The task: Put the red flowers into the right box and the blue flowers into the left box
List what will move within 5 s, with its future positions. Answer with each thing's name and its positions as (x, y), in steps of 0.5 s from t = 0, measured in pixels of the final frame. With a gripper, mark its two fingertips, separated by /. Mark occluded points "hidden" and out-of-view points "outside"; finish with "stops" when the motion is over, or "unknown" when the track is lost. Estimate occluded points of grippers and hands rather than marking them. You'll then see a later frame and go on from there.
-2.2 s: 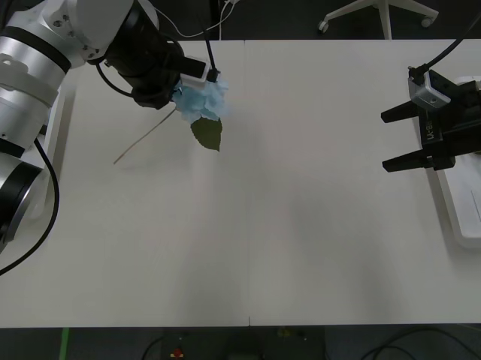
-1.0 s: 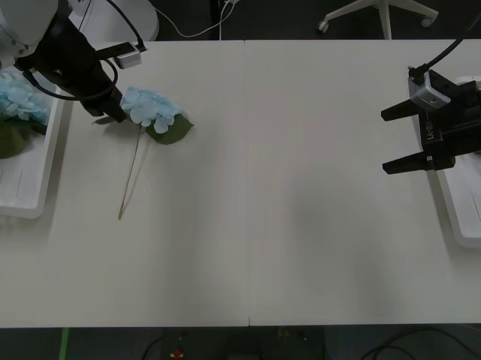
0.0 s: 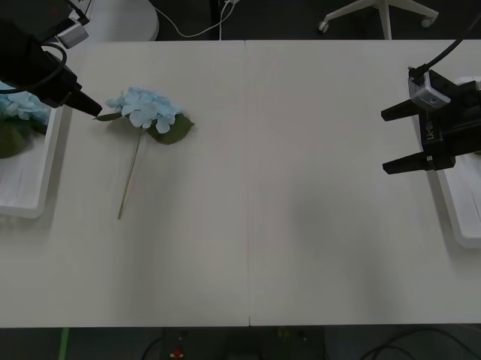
blue flower: (147, 124) (147, 124) (147, 124) (147, 124) (148, 124) (149, 124) (149, 107) (64, 47) hidden hidden hidden
robot's left gripper: (97, 110)/(79, 91) (100, 123)/(63, 121) (122, 138)/(85, 130) (129, 167)/(94, 157) (154, 171)/(121, 161) (145, 167)/(135, 163) (136, 148)/(135, 148) (55, 96)/(55, 96) outside outside outside

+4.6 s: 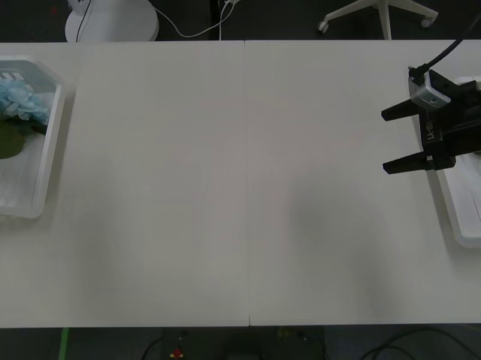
robot's left gripper: outside outside outside outside outside (34, 54)/(31, 51) (111, 91)/(92, 53) (109, 90)/(88, 46) (108, 87)/(94, 43) (102, 113)/(80, 79) (104, 104)/(95, 67)

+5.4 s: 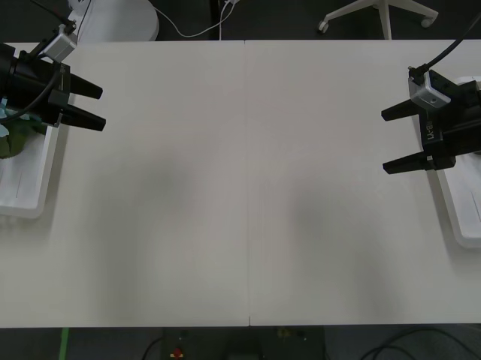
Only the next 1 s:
robot's left gripper: (103, 122)/(101, 95) (99, 122)/(98, 96) (91, 137)/(95, 110)

